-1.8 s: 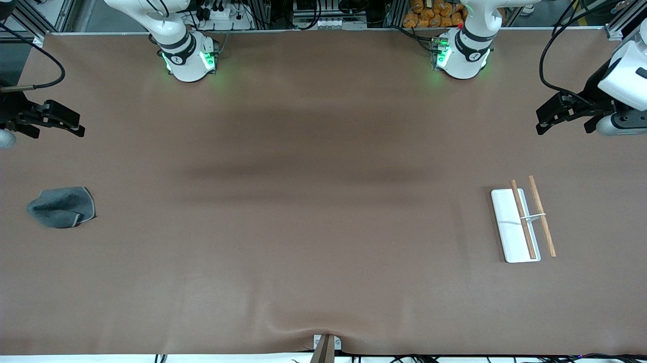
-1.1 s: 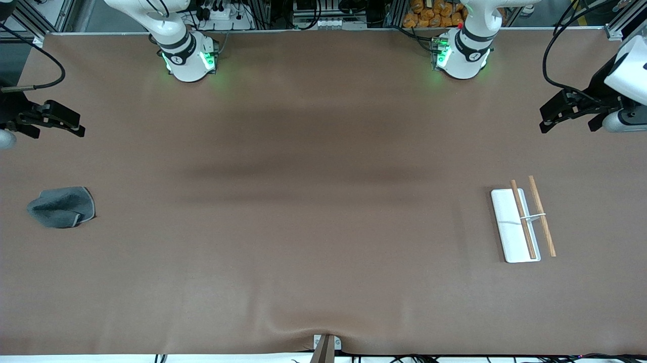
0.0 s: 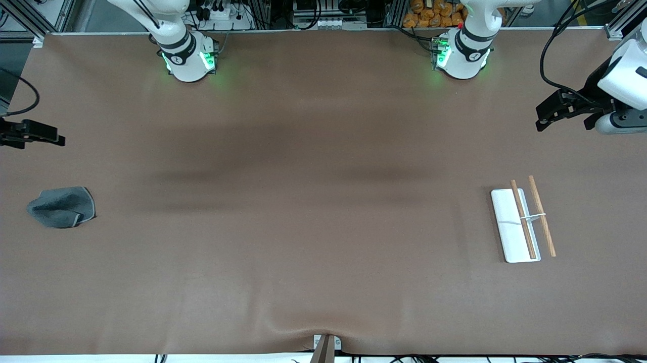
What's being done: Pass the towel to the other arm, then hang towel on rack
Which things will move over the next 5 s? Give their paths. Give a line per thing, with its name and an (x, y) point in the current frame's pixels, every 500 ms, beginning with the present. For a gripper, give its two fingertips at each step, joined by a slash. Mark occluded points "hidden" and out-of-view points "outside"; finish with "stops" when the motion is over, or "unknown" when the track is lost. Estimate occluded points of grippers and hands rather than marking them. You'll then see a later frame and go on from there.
grey-blue towel: (63, 207) (63, 207) (63, 207) (63, 207) (63, 207) (63, 207) (63, 207) (64, 207) (67, 208) (70, 204) (75, 194)
robot's right gripper: (26, 145)/(63, 142) (12, 149)/(46, 144) (9, 156)/(43, 148) (13, 179)/(41, 165) (26, 195)/(47, 176) (21, 200)/(43, 181) (15, 212)/(38, 192) (33, 209)/(45, 199) (44, 202)/(44, 202) (46, 193)/(46, 193) (55, 181)/(55, 180)

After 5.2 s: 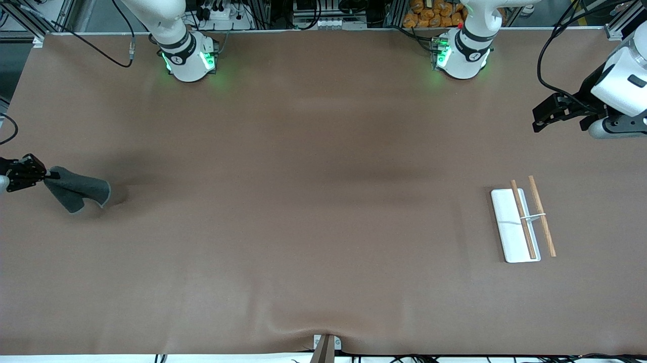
grey-blue towel: (78, 189) (89, 179) (116, 166) (165, 159) (222, 152) (275, 134) (319, 141) (339, 152) (354, 163) (364, 169) (366, 169)
robot's left gripper: (537, 128)/(579, 127) (537, 128)/(580, 127) (537, 128)/(580, 127) (531, 134)/(574, 133) (527, 134)/(569, 133) (491, 138)/(528, 134) (452, 148)/(484, 142) (409, 159)/(434, 143) (390, 178)/(406, 152) (391, 185)/(403, 155) (390, 182)/(398, 160)
robot's right gripper: (58, 176)/(58, 176) (70, 165)/(70, 165) (100, 152)/(100, 152) (154, 139)/(155, 139) (218, 133)/(219, 134) (277, 117)/(277, 118) (318, 125)/(319, 125) (338, 144)/(338, 144) (359, 146)/(359, 147) (371, 153)/(371, 154) (374, 155)/(374, 156)

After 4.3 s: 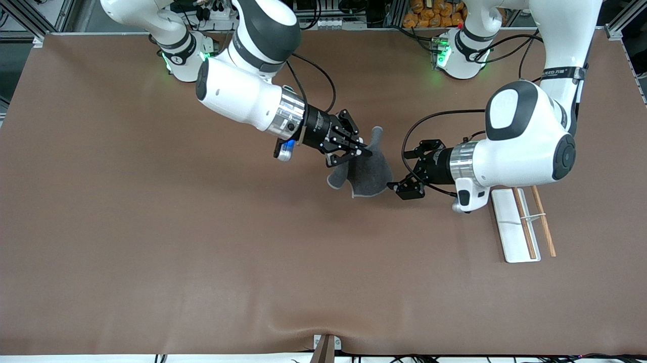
grey-blue towel: (364, 169) (365, 169) (367, 169) (378, 173) (422, 194) (460, 210) (476, 207) (493, 204) (510, 207) (519, 206) (528, 205)
robot's left gripper: (389, 183)/(403, 155) (391, 185)/(402, 156) (390, 175)/(393, 168) (390, 175)/(391, 175) (439, 188)/(440, 188) (471, 195)/(471, 195) (506, 202)/(507, 202) (528, 204)/(529, 204) (540, 204)/(540, 204) (563, 202)/(563, 202) (578, 196)/(578, 196)
robot's right gripper: (369, 151)/(369, 152) (373, 155)/(373, 156) (374, 156)/(374, 156) (374, 156)/(374, 156) (375, 151)/(374, 160) (371, 136)/(366, 173) (341, 131)/(341, 167) (301, 116)/(315, 145) (241, 115)/(268, 135) (181, 124)/(215, 135) (115, 144)/(152, 144)

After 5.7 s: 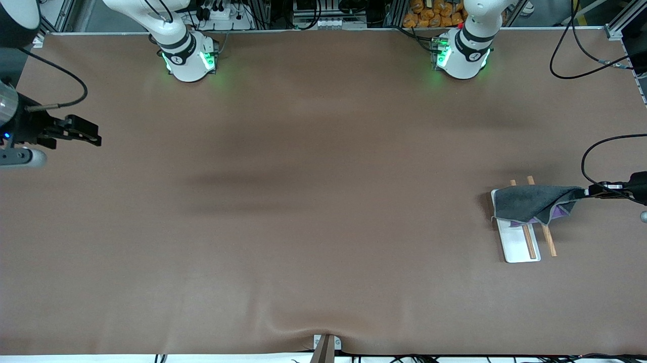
robot's left gripper: (576, 195)/(576, 195) (573, 194)/(578, 196) (572, 195)/(588, 198) (578, 194)/(599, 198) (579, 181)/(606, 184) (584, 157)/(616, 158) (580, 145)/(621, 144) (568, 141)/(615, 142) (547, 134)/(595, 136) (546, 127)/(593, 129) (543, 116)/(587, 116)
robot's right gripper: (57, 145)/(99, 142) (45, 144)/(85, 142) (42, 142)/(81, 140) (45, 142)/(84, 139) (39, 139)/(79, 137) (50, 132)/(93, 127) stops

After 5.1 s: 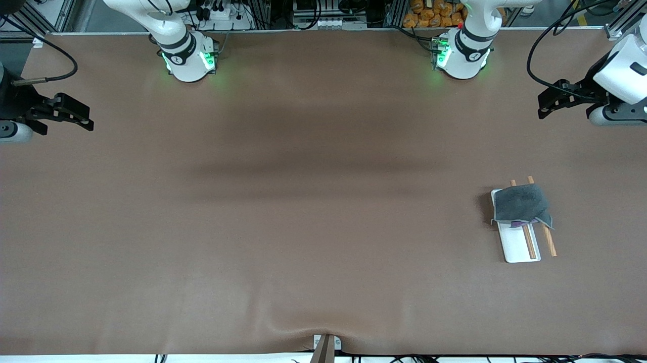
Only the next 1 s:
robot's left gripper: (542, 115)/(585, 115) (545, 115)/(588, 114) (562, 113)/(606, 110)

